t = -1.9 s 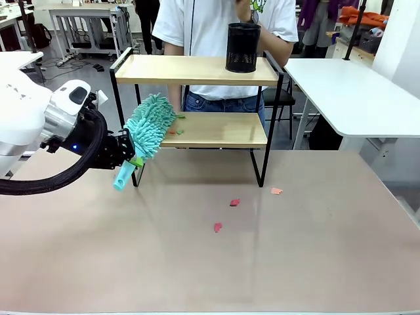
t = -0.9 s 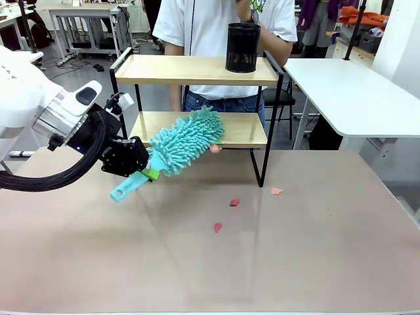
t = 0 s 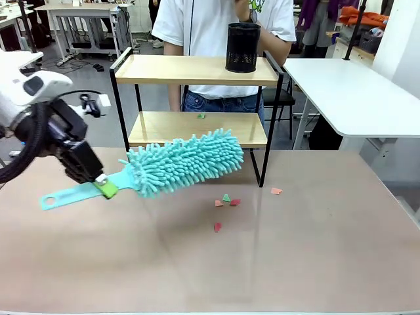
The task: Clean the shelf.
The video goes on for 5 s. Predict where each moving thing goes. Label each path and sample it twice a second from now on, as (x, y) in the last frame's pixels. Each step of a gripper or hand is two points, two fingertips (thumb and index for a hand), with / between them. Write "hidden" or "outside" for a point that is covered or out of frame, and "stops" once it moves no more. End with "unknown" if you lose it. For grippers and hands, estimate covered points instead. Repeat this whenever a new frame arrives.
turquoise microfiber duster: (157, 168) (79, 155) (47, 139) (49, 137) (79, 132) (110, 129) (140, 136) (153, 131) (165, 129) (178, 128) (189, 134)
robot's left gripper: (112, 197)/(111, 198) outside outside outside (21, 178)/(20, 182) (88, 151)/(86, 154) (122, 165)/(119, 167) (143, 160)/(140, 162) (167, 156)/(163, 157) (172, 153)/(169, 155) (180, 159)/(176, 160)

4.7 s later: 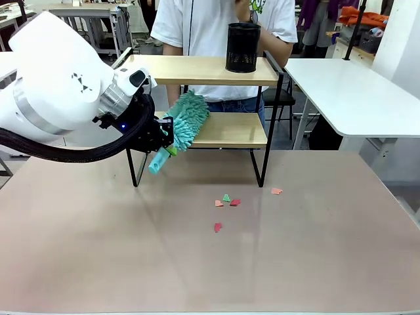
turquoise microfiber duster: (183, 127) (189, 143) (190, 165) (176, 168) (84, 138) (28, 108) (19, 109) (17, 109) (17, 108) (27, 96) (46, 124)
white tape dispenser: hidden hidden hidden hidden hidden hidden (224, 12) (225, 87) (232, 114) stops
human hand: (238, 0)/(234, 0) (238, 0)/(235, 0) (239, 0)/(235, 0) (239, 0)/(236, 0) (239, 0)/(236, 0) (237, 0)/(232, 0) (229, 4)/(224, 13) (223, 74)/(229, 87) (222, 105)/(243, 114) (242, 107)/(250, 117) (253, 115)/(255, 125)
robot's left gripper: (177, 154)/(173, 156) (178, 170)/(175, 170) (149, 193)/(147, 193) (131, 187)/(131, 187) outside outside outside outside outside outside outside
robot's right gripper: outside outside outside outside outside outside outside outside outside outside (348, 162)/(365, 141)

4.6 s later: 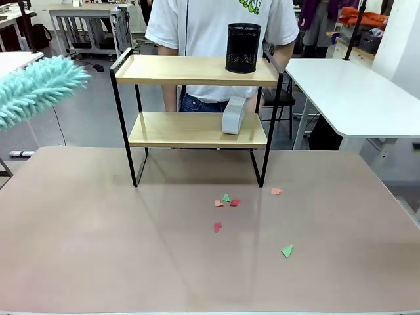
turquoise microfiber duster: (30, 93) (50, 131) (71, 170) (110, 238) (129, 244) (146, 237) (152, 241) (152, 241) (151, 240) (159, 237) (187, 222)
human hand: (247, 106)/(251, 117) (254, 117)/(256, 128) (261, 128)/(261, 138) (260, 130)/(260, 140) outside outside outside outside outside outside outside
robot's left gripper: outside outside outside outside outside (25, 218)/(31, 221) (27, 225)/(33, 227) (24, 223)/(31, 225) (13, 214)/(40, 225) outside/(46, 222) outside/(15, 197)
robot's right gripper: (419, 151)/outside (337, 182)/(354, 169) (331, 191)/(348, 181) (269, 204)/(275, 196) (232, 254)/(232, 257) (218, 273)/(216, 279) (210, 278)/(209, 280) (208, 278)/(207, 279) (207, 277)/(207, 278) (209, 278)/(208, 279) (244, 249)/(245, 249)

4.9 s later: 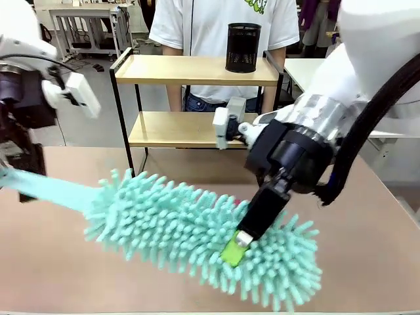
turquoise microfiber duster: (172, 228) (245, 195) (318, 162) (349, 153) (347, 154) (347, 152) (343, 131) (340, 111) (336, 90) (295, 62) (255, 35)
human hand: outside outside outside (308, 128)/(297, 138) (339, 117)/(316, 133) (322, 119)/(311, 121) (314, 110)/(305, 114) (307, 102)/(299, 107) (299, 93)/(293, 100) (272, 75)/(266, 82) (244, 58)/(239, 63)
robot's left gripper: outside/(28, 203) outside outside/(22, 129) stops
robot's right gripper: (227, 263)/(227, 264) (345, 144)/(350, 138) (389, 118)/(392, 111) (346, 163)/(348, 157) (343, 165)/(345, 160) (344, 165)/(345, 159) (345, 175)/(353, 150) (345, 175)/(354, 147) (367, 164)/(382, 130) (373, 125)/(388, 81) (356, 124)/(366, 80)

